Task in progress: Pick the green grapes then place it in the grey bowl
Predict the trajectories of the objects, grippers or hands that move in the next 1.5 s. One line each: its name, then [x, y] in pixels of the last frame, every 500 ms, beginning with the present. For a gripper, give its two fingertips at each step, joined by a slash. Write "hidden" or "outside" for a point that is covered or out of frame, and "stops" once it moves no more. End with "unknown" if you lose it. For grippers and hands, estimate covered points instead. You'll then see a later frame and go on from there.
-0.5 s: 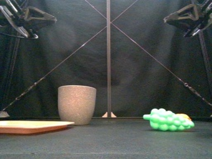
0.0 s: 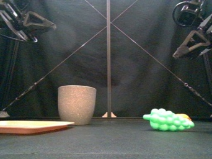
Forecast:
green toy grapes: [168, 120] [168, 120] [164, 120] [159, 120]
right gripper: [174, 56]/[176, 58] [173, 83]/[171, 82] [168, 109]/[161, 110] [170, 121]/[161, 118]

